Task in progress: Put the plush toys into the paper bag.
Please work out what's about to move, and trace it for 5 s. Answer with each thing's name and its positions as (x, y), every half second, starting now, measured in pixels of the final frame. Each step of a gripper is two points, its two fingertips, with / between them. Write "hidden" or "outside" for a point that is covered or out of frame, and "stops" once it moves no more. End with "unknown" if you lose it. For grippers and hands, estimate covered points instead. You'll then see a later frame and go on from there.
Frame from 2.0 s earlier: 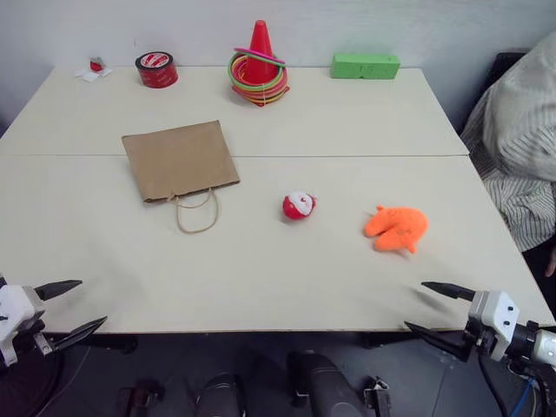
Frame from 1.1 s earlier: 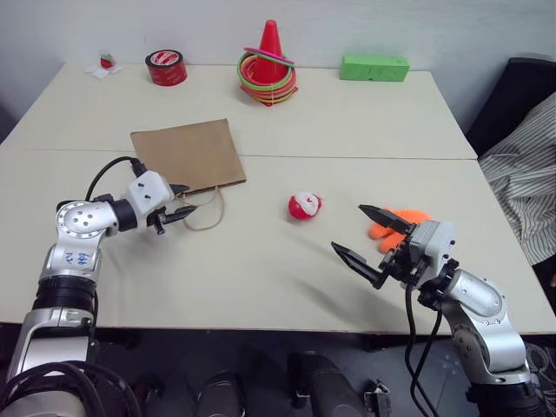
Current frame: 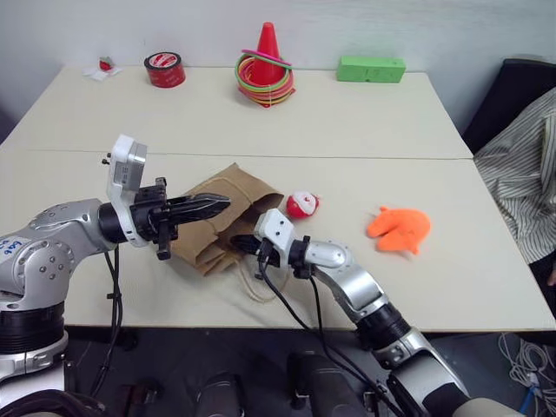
brown paper bag: (225, 219) (223, 218) (222, 216) (223, 218) (216, 221) (213, 222) (212, 222) (210, 222) (198, 231) stops
orange plush toy: (399, 229) (400, 230) (403, 231) (403, 231) (397, 228) (368, 222) (334, 216) (240, 232) (209, 236) stops
red and white Santa plush toy: (301, 205) (303, 205) (305, 206) (305, 206) (299, 204) (295, 204) (295, 204) (297, 203) (300, 203) (296, 204) (291, 210)
left gripper: (230, 201)/(230, 203) (226, 187)/(226, 190) (219, 166)/(219, 169) (222, 173)/(222, 176) (219, 177)/(219, 181) (217, 177)/(217, 181) (217, 176)/(217, 180) (222, 173)/(222, 176) (225, 172)/(225, 175) (215, 174)/(215, 177) (217, 172)/(217, 175)
right gripper: (231, 238)/(230, 242) (249, 233)/(244, 248) (271, 224)/(261, 252) (474, 248)/(437, 280) (423, 215)/(409, 254) (382, 215)/(381, 222) (354, 212)/(353, 222) (257, 226)/(256, 231) (221, 224)/(220, 230) (318, 196)/(308, 234) (300, 202)/(294, 228)

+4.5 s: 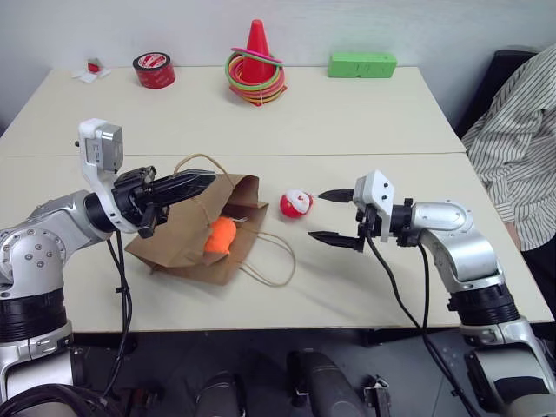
brown paper bag: (200, 231) (199, 231) (198, 231) (198, 235) (192, 248) (194, 248) (195, 249) (252, 226) (272, 221) stops
orange plush toy: (211, 236) (211, 236) (210, 236) (213, 235) (208, 248) (208, 248) (208, 255) (252, 243) (272, 233) stops
red and white Santa plush toy: (296, 204) (291, 210) (286, 217) (237, 210) (228, 225) (228, 224) (230, 229) (275, 208) (285, 205) stops
left gripper: (215, 174)/(215, 177) (217, 172)/(217, 175) (218, 170)/(218, 173) (224, 174)/(224, 177) (218, 182)/(218, 185) (216, 184)/(216, 188) (215, 182)/(215, 185) (209, 162)/(210, 166) (216, 162)/(219, 169) (172, 227)/(184, 257) (217, 242)/(238, 278)
right gripper: (318, 196)/(308, 234) (300, 202)/(294, 228) (282, 207)/(280, 223) (227, 199)/(226, 213) (222, 206)/(215, 235) (277, 228)/(270, 251) (270, 254)/(269, 262) (318, 210)/(318, 213) (319, 174)/(319, 176) (385, 178)/(385, 181) (305, 262)/(305, 266)

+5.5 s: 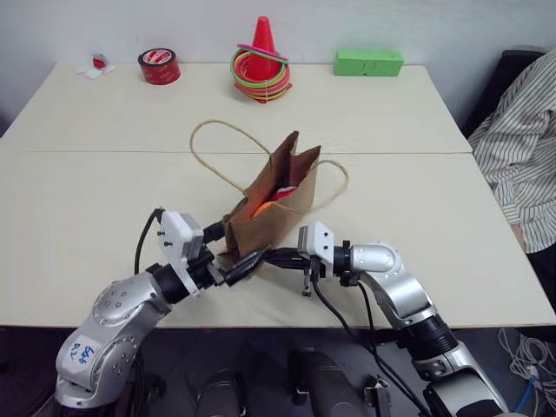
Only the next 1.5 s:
brown paper bag: (271, 203) (284, 209) (280, 217) (276, 225)
left gripper: (237, 222)/(268, 249) (253, 217)/(258, 219) (219, 215)/(226, 232) (185, 214)/(194, 245)
right gripper: (262, 254)/(262, 258) (296, 263)/(296, 266) (347, 238)/(341, 257) (399, 214)/(387, 248)

